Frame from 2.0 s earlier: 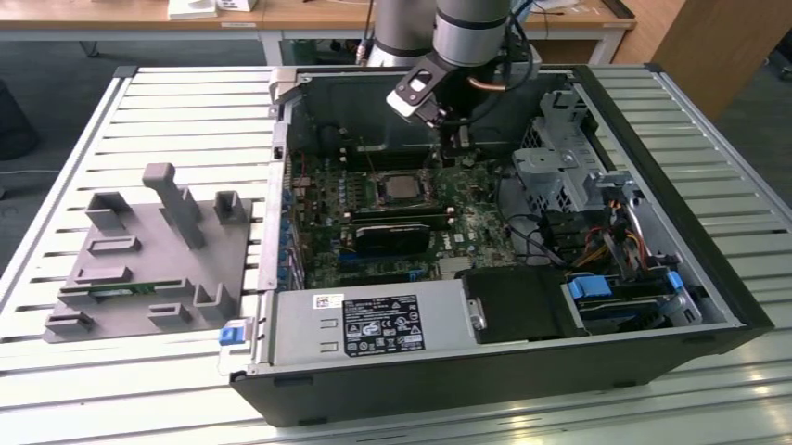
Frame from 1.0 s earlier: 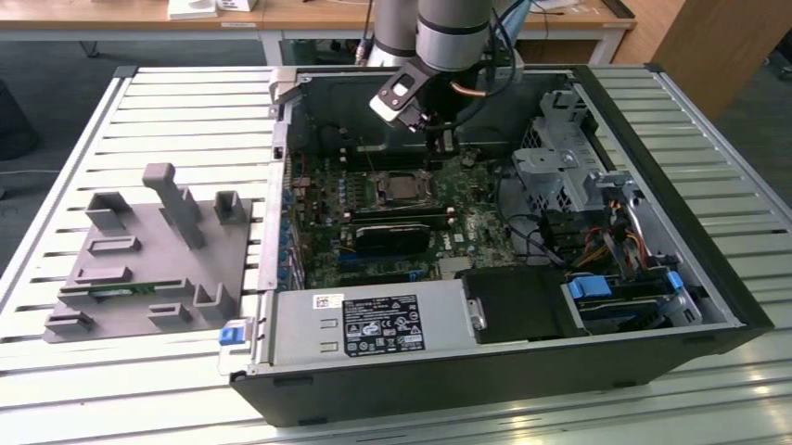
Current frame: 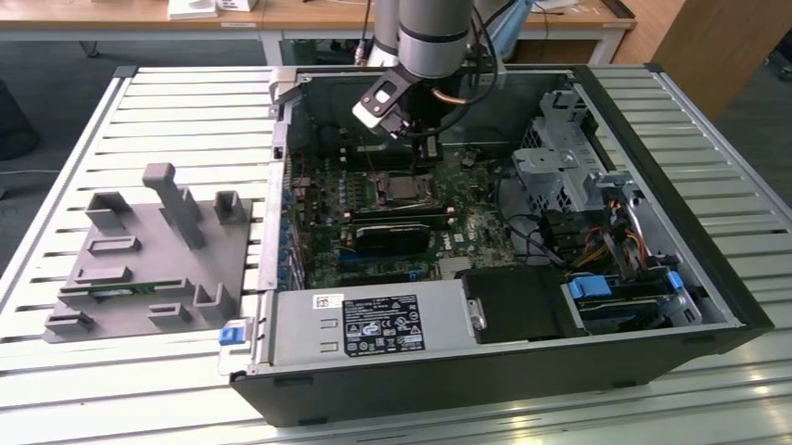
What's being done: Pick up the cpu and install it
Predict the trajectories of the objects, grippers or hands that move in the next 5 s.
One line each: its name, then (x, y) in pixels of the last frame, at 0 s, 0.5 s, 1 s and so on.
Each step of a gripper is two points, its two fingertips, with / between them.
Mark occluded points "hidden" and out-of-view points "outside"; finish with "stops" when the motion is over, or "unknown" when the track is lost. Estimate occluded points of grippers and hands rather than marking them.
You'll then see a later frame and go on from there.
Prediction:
metal CPU socket retention frame: (418, 174) (415, 175) (412, 176) (409, 177) (405, 180) (403, 181) stops
gripper: (418, 178)/(418, 178) (410, 178)/(410, 178) (407, 179)/(407, 179) (401, 180)/(401, 180) (395, 182)/(395, 182) (391, 185)/(391, 184) stops

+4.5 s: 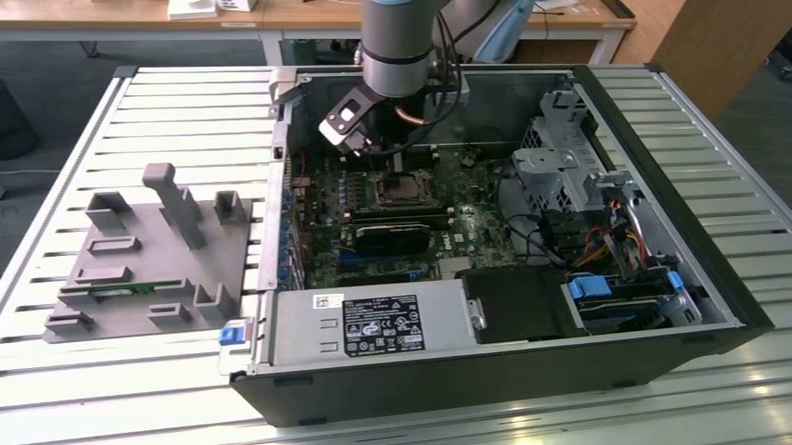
gripper: (391, 190)/(391, 190) (392, 189)/(392, 189) (393, 186)/(393, 185) (394, 185)/(394, 185) (399, 185)/(399, 185) (404, 185)/(404, 184) (406, 184)/(405, 184) (406, 181)/(406, 181) (407, 174)/(407, 174) (407, 167)/(407, 167) (408, 159)/(408, 158)

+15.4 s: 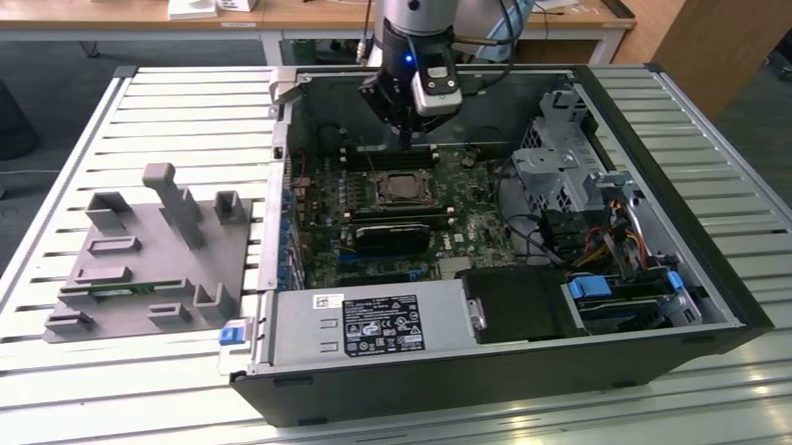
gripper: (405, 153)/(405, 153) (405, 153)/(404, 153) (405, 153)/(404, 153) (405, 153)/(404, 153) (404, 153)/(404, 153) (403, 154)/(403, 154) (396, 155)/(396, 155) (395, 155)/(395, 155) (391, 155)/(391, 155) (387, 156)/(386, 156) (383, 156)/(383, 156)

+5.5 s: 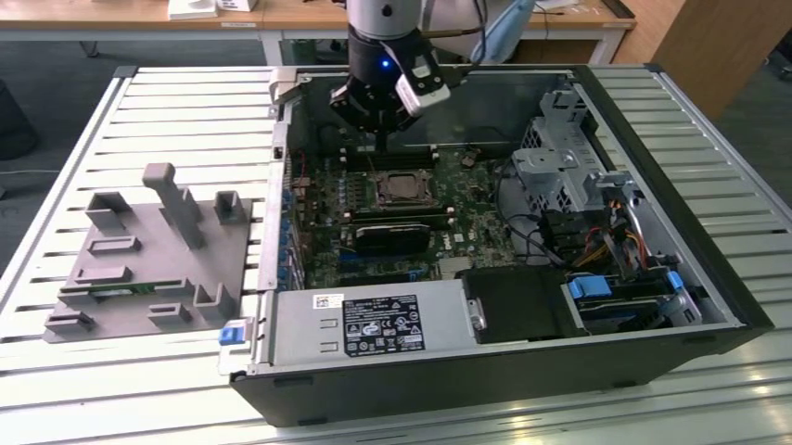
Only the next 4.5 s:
gripper: (380, 156)/(380, 156) (372, 157)/(372, 157) (365, 158)/(364, 158) (360, 158)/(359, 158) (357, 157)/(357, 157) (357, 155)/(356, 155) (356, 153)/(356, 153) (360, 152)/(359, 152) stops

